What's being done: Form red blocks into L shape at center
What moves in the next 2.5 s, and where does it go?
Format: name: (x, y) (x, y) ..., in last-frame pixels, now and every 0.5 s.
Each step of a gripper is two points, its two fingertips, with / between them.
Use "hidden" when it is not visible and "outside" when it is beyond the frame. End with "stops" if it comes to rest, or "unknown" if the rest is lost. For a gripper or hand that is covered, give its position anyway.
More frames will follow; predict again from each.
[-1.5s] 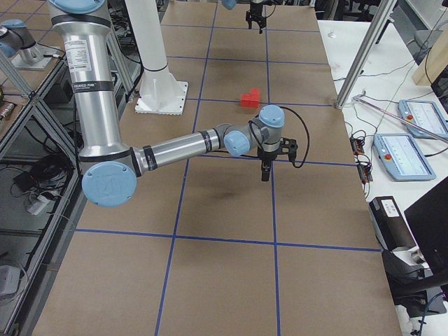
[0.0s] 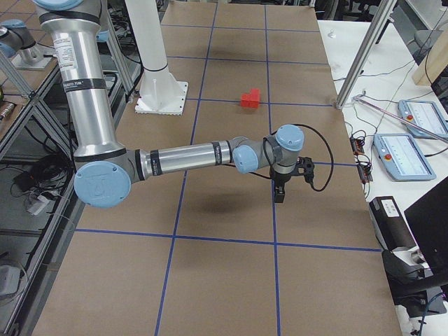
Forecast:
robot's right gripper: (275, 180)/(276, 201) (280, 175)/(282, 195) (274, 183)/(276, 203) (269, 189)/(271, 210) (266, 193)/(266, 215) (263, 190)/(263, 213)

